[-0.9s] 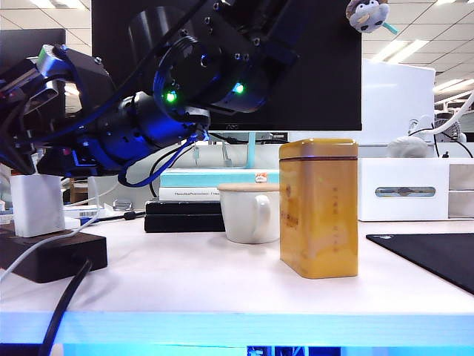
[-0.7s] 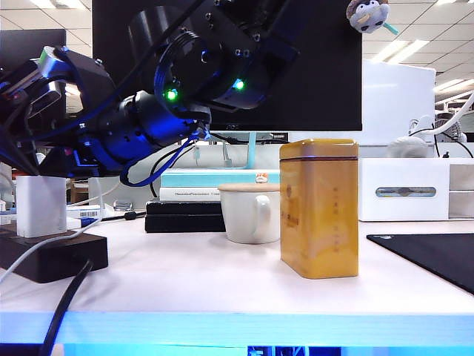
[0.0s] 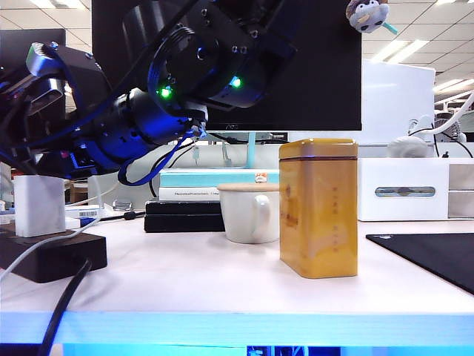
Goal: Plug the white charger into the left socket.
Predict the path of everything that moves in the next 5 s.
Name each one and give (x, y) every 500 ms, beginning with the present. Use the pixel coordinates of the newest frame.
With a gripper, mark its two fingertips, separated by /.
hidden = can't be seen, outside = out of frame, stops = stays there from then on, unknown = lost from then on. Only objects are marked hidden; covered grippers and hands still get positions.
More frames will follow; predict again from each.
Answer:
robot's left gripper: (28, 181)/(28, 181) (5, 147)/(6, 147) (24, 39)/(24, 39) outside outside outside outside outside outside stops
robot's right gripper: (41, 174)/(44, 174) (48, 150)/(51, 150) (105, 9)/(108, 10) outside outside (394, 126)/(397, 126) (425, 212)/(428, 211) (441, 241)/(444, 240) (441, 240)/(444, 239) outside outside

